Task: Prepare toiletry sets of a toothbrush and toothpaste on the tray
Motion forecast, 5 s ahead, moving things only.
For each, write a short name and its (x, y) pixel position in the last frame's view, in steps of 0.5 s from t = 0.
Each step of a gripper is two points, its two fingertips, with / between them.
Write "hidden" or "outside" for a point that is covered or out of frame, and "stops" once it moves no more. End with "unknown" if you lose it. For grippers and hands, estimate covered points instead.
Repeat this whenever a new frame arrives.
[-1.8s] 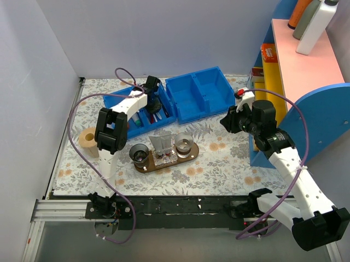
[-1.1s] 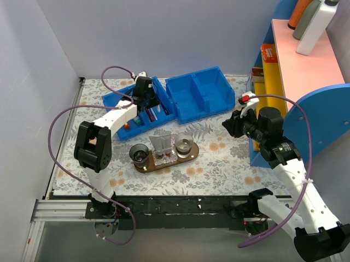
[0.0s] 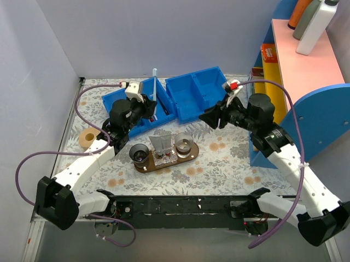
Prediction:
light blue toothbrush: (155, 91) (170, 99) (180, 107) (180, 106) (180, 106) (182, 104) (200, 105) (197, 127) (180, 141) (175, 144) (174, 144)
robot's left gripper: (154, 101)/(156, 101) (168, 109)/(170, 110) (176, 116)/(178, 118) (175, 115)/(177, 117) (176, 116)/(178, 118) (172, 114)/(181, 120) (165, 107)/(183, 117) (138, 99)/(155, 98) stops
robot's right gripper: (199, 115)/(204, 111) (183, 89)/(191, 83) (182, 86)/(189, 81) (181, 93)/(185, 91) (181, 90)/(184, 88) (184, 89)/(186, 88) (204, 91)/(206, 89) (199, 116)/(201, 113) (180, 132)/(181, 129) (174, 135)/(176, 132) (172, 135)/(173, 132)

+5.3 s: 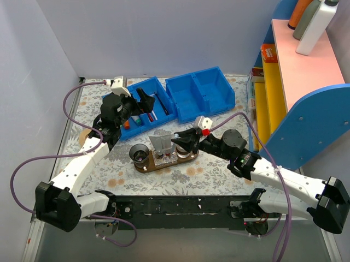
light blue toothbrush: (173, 146) (172, 147) (171, 148) (170, 148) (170, 149) (170, 150) (171, 150) (172, 152) (174, 154) stops
robot's right gripper: (172, 138)/(173, 134) (172, 141)/(173, 138) (170, 142)/(172, 139) (169, 142)/(170, 139) (168, 144)/(170, 141) (170, 144)/(171, 141) (172, 146)/(173, 143) (172, 148)/(175, 144) (173, 151)/(175, 145) (174, 151)/(178, 144) (176, 149)/(182, 140)

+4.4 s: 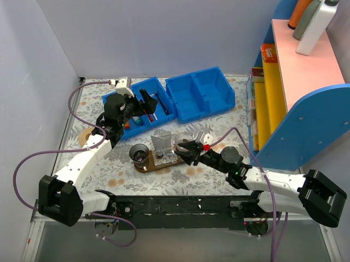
robot's left gripper: (140, 102)/(157, 100) (140, 102)/(157, 100) (139, 102)/(156, 100) (150, 93)/(160, 88) (153, 93)/(157, 90) (153, 104)/(157, 102) (151, 107)/(155, 105) (149, 106)/(153, 103) (150, 109)/(153, 107) (152, 108)/(153, 108) (155, 104)/(156, 104)
robot's right gripper: (174, 151)/(177, 144) (175, 151)/(181, 141) (195, 125)/(203, 119) (215, 106)/(223, 103) (220, 95)/(227, 93) (223, 100)/(230, 99) (221, 102)/(228, 101) (219, 103)/(226, 102) (219, 103)/(226, 102) (219, 103)/(225, 102) (219, 110)/(225, 109)

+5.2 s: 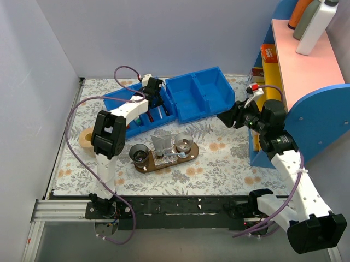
white toothbrush: (158, 107) (154, 105) (149, 97) (148, 90) (164, 101) (176, 110) (178, 112) (179, 112) (179, 112) (181, 111) (185, 117)
robot's left gripper: (156, 103)/(157, 103) (152, 99)/(153, 99) (148, 94)/(149, 94) (144, 82)/(145, 82) (163, 101)/(164, 102) (177, 111)/(178, 112) (179, 113)/(180, 114) (179, 115)/(180, 116) (179, 115)/(180, 115) (172, 111)/(185, 121) (156, 103)/(176, 111)
robot's right gripper: (218, 114)/(224, 112) (218, 123)/(224, 118) (217, 127)/(223, 123) (209, 122)/(214, 117) (193, 101)/(199, 96) (189, 93)/(195, 89) (182, 100)/(186, 96) (177, 101)/(182, 98) (180, 98)/(183, 96) (182, 99)/(183, 98) (192, 101)/(193, 100)

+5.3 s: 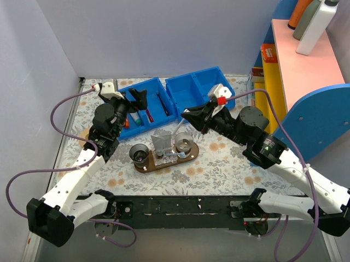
white toothbrush: (178, 126) (166, 142) hidden hidden hidden hidden hidden hidden hidden hidden hidden
robot's left gripper: (126, 91)/(146, 90) (115, 91)/(136, 87) stops
robot's right gripper: (182, 111)/(183, 110) (168, 130)/(169, 129) (151, 149)/(151, 148) (146, 150)/(146, 149) (143, 151)/(144, 149) (145, 150)/(146, 148) (147, 150)/(148, 148) (149, 149)/(149, 148) stops

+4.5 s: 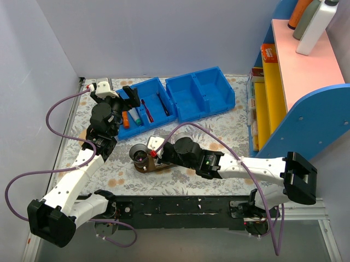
robot's left gripper: (114, 91)/(136, 87) (114, 91)/(136, 87) (114, 91)/(136, 87) (115, 91)/(136, 87) (115, 90)/(136, 87) (115, 90)/(136, 87) (115, 90)/(136, 87) (115, 90)/(136, 87) (116, 92)/(137, 88) (111, 100)/(131, 92) (91, 116)/(111, 106)
robot's right gripper: (149, 151)/(150, 149) (150, 151)/(150, 150) (149, 152)/(150, 150) (150, 152)/(150, 150) (151, 157)/(153, 149) (150, 159)/(155, 146) (150, 162)/(156, 143) (150, 160)/(156, 140) (163, 134)/(175, 119) (199, 112)/(216, 104) (213, 114)/(232, 107)

